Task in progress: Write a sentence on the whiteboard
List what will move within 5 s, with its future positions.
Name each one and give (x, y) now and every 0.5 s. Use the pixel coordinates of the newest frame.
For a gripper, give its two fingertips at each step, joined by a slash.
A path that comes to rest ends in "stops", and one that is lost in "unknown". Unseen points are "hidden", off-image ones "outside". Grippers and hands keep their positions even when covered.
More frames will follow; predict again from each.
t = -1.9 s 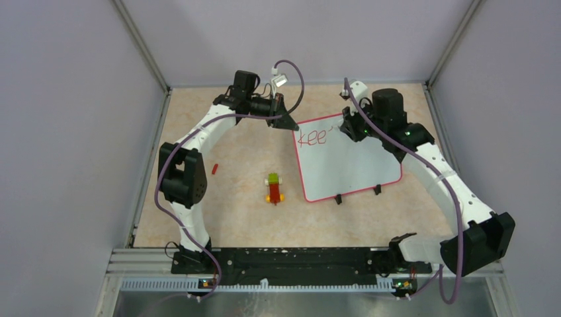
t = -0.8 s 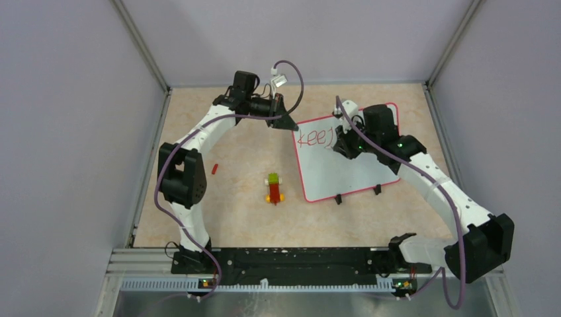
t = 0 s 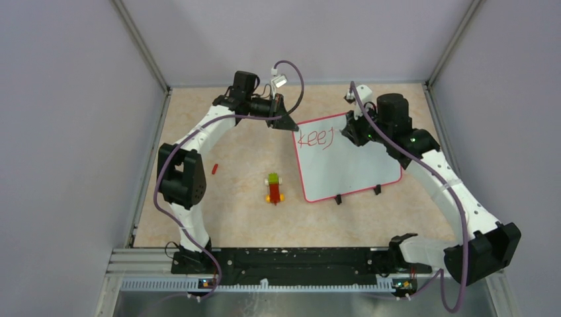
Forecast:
red-ink marker: (344, 132) (342, 132) (345, 131) (347, 133) (343, 137) (343, 138) (350, 138) (355, 134) (356, 132) (359, 131) (365, 129)
robot's right gripper: (344, 131)/(344, 130) (342, 131)/(343, 131) (346, 128)/(347, 128) (348, 134)/(348, 134) (340, 137)/(341, 136) (342, 137)/(343, 137) (350, 137)/(351, 137) (356, 132)/(357, 132) (356, 131)/(357, 131) (360, 130)/(361, 129) (365, 129)/(366, 128)

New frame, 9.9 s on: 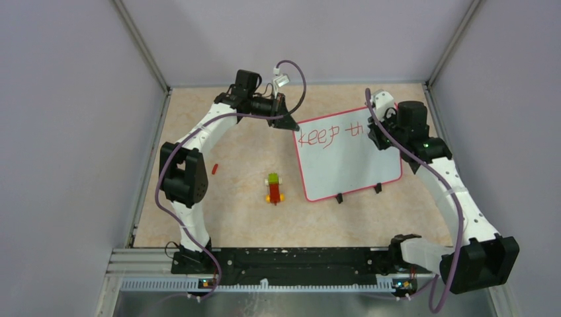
red-ink marker: (371, 136) (372, 131) (374, 130) (377, 130) (379, 127) (378, 125) (375, 125) (374, 129) (377, 133) (377, 133) (358, 146)
robot's right gripper: (371, 134)/(372, 133) (372, 128)/(373, 127) (373, 128)/(374, 128) (377, 129)/(378, 128) (380, 126)/(381, 125) (378, 124)/(379, 123) (375, 123)/(376, 123) (374, 128)/(375, 128) (378, 132)/(379, 131) (380, 130)/(381, 129) (352, 145)/(353, 145)

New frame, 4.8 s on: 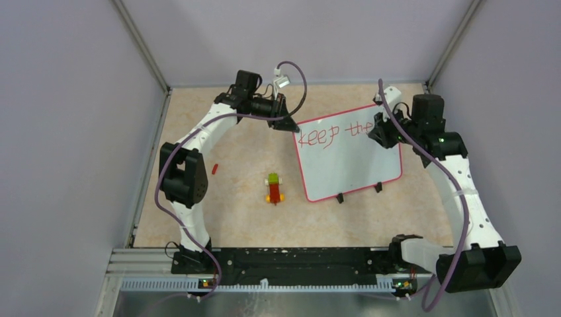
red-ink marker: (371, 135) (338, 164) (328, 162) (326, 160) (326, 158) (327, 158) (324, 160) (325, 170) (321, 178) (320, 171) (322, 166)
robot's left gripper: (298, 128)/(299, 129) (293, 138)/(295, 142) (296, 141)/(297, 143) stops
robot's right gripper: (369, 133)/(370, 133) (335, 162)/(336, 162) (324, 162)/(324, 161) (326, 160)/(326, 159) (328, 158)/(328, 157) (328, 156)/(328, 155) (325, 158)/(325, 158) (326, 169)/(327, 169) (322, 177)/(323, 177) (320, 168)/(320, 167) (327, 163)/(327, 162)

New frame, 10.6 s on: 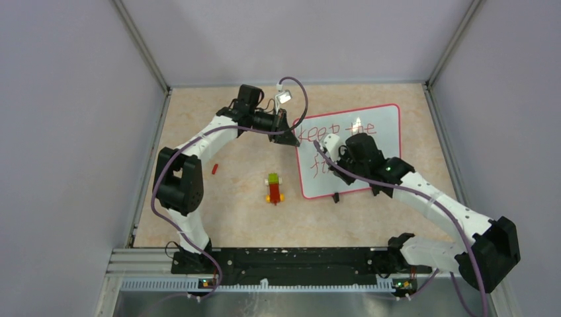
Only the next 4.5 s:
red-ink marker: (335, 173) (337, 161) (340, 165) (343, 168) stops
robot's left gripper: (300, 144)/(300, 144) (300, 144)/(300, 144) (299, 144)/(300, 145) (303, 149)/(305, 151) (307, 157)/(307, 157) (307, 158)/(307, 158) (298, 149)/(299, 154) (293, 147)/(297, 152) (304, 151)/(304, 152) (304, 151)/(304, 151)

